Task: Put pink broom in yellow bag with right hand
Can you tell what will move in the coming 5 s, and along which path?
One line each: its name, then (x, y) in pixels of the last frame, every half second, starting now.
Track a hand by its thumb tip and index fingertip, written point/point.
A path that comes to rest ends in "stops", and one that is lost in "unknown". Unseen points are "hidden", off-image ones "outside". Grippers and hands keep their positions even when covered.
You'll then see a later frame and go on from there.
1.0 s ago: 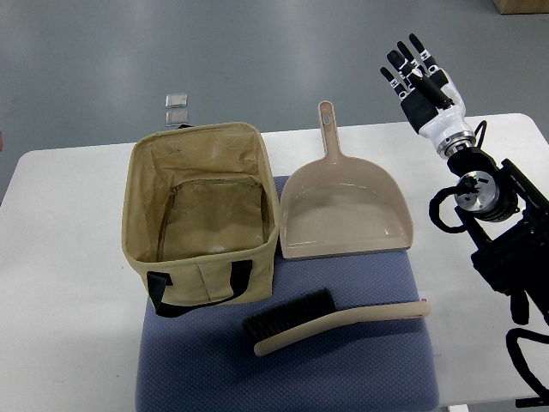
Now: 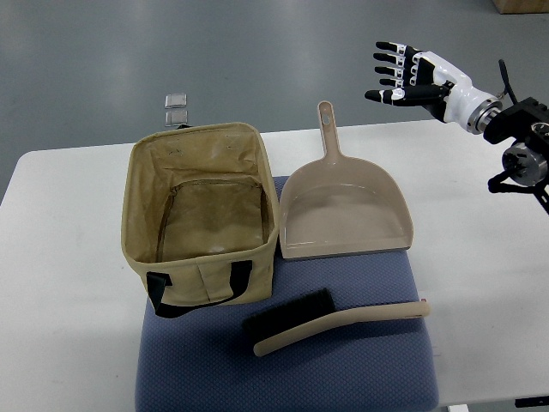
pink hand broom with black bristles: (330, 322) (330, 322) (330, 322) (330, 322) (330, 322) (330, 322) (330, 322) (329, 319) (334, 289) (346, 225) (364, 126)
white and black five-fingered robot hand: (366, 95)/(377, 45) (370, 174)/(348, 114) (375, 244)/(327, 179) (385, 282)/(338, 222) (394, 321)/(349, 265) (396, 328)/(356, 288) (395, 324)/(361, 300) (387, 308)/(365, 290) (390, 272)/(373, 257) (406, 206)/(389, 191) (437, 105)/(417, 87)

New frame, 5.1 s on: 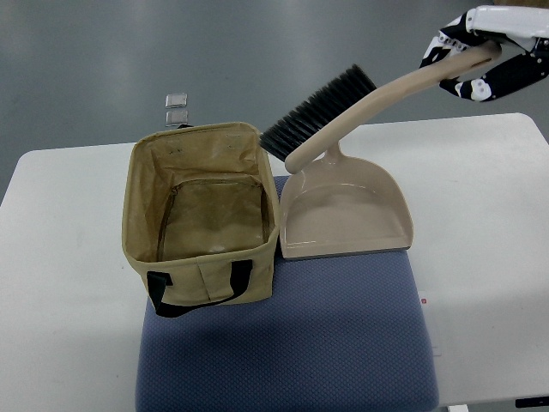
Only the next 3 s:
pink hand broom with black bristles: (368, 106) (249, 111) (219, 166) (206, 193) (217, 211) (217, 216) (217, 216)
white and black five-fingered robot hand: (443, 84)/(423, 66) (316, 82)/(296, 66) (273, 130)/(256, 118) (252, 151)/(232, 143) (254, 178)/(228, 170) (250, 101)/(218, 69) outside

